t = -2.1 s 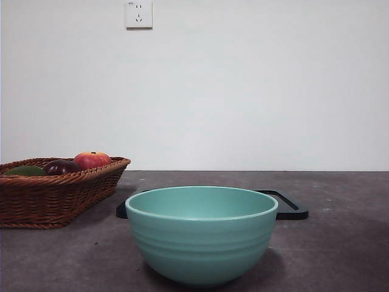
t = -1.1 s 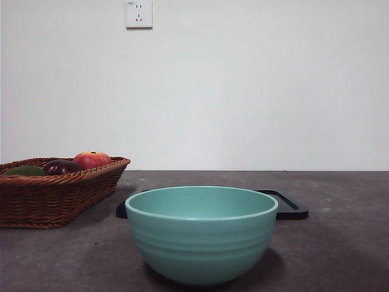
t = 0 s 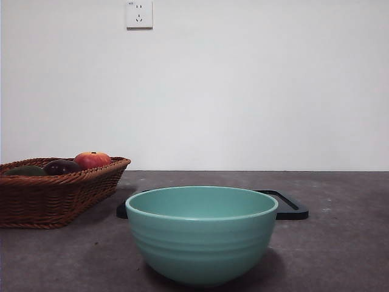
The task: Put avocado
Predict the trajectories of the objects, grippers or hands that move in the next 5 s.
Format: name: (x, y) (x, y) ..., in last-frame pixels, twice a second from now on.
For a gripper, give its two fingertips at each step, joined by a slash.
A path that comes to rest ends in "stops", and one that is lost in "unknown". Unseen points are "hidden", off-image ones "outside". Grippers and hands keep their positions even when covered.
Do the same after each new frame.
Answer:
green avocado: (25, 181) (25, 181) (25, 181) (25, 181) (25, 181) (24, 181) (23, 170) (38, 111) (133, 87) (205, 163) (205, 222)
left gripper: outside outside outside (42, 70)/(0, 88) (55, 175)/(0, 183) (51, 192)/(3, 197) (39, 180)/(7, 182) (59, 118)/(19, 122) (161, 89)/(112, 107) (232, 171)/(180, 180) (226, 231)/(178, 234)

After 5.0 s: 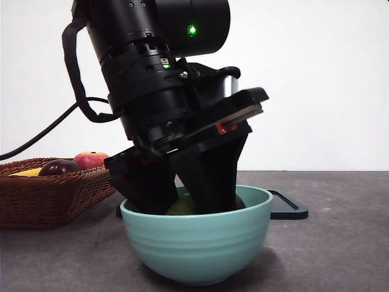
green avocado: (205, 221) (212, 230) (207, 230) (209, 231) (210, 231) (210, 231) (205, 229) (214, 223) (200, 156) (206, 180) (205, 182)
teal bowl: (196, 234) (201, 237) (201, 237) (201, 237) (201, 237) (201, 237) (201, 237) (206, 232) (201, 159) (204, 181) (205, 184)
left gripper: (225, 232)/(177, 235) (259, 204)/(182, 216) (187, 15)/(126, 61) outside outside outside outside outside outside outside outside
right gripper: outside outside outside outside outside (250, 199)/(322, 213) (248, 224)/(301, 230) (256, 222)/(265, 223) (241, 152)/(247, 153) (234, 177)/(239, 178) (229, 170)/(269, 175)

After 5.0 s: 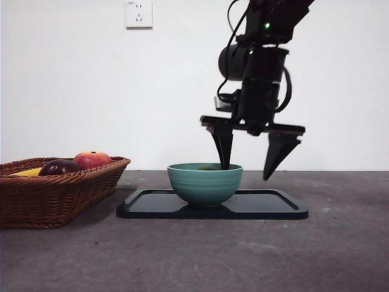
right gripper: (226, 175)/(266, 179) (290, 49)/(351, 59) outside outside outside outside outside outside outside outside outside

